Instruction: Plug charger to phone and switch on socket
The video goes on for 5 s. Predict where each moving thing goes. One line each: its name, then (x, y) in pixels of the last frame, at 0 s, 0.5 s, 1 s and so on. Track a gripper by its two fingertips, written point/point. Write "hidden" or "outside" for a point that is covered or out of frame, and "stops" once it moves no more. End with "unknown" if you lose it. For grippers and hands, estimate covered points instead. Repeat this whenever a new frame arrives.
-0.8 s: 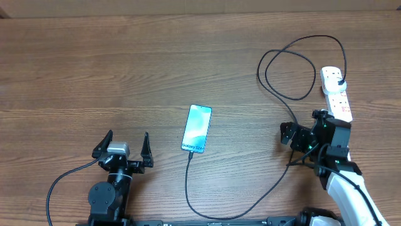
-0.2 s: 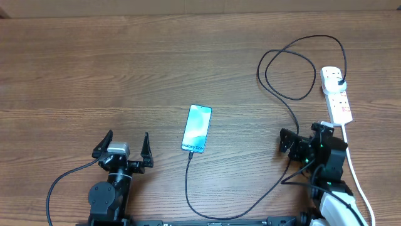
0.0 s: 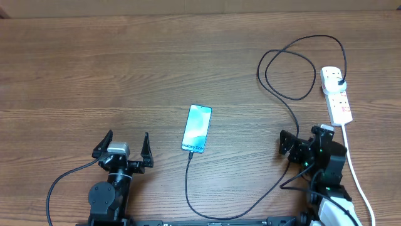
robot's right gripper: (283, 133)/(309, 139) (283, 136)/(308, 142) (279, 137)/(305, 141) (279, 138)/(305, 141) (270, 135)/(299, 131) (273, 132)/(303, 126) (275, 131)/(306, 124) stops

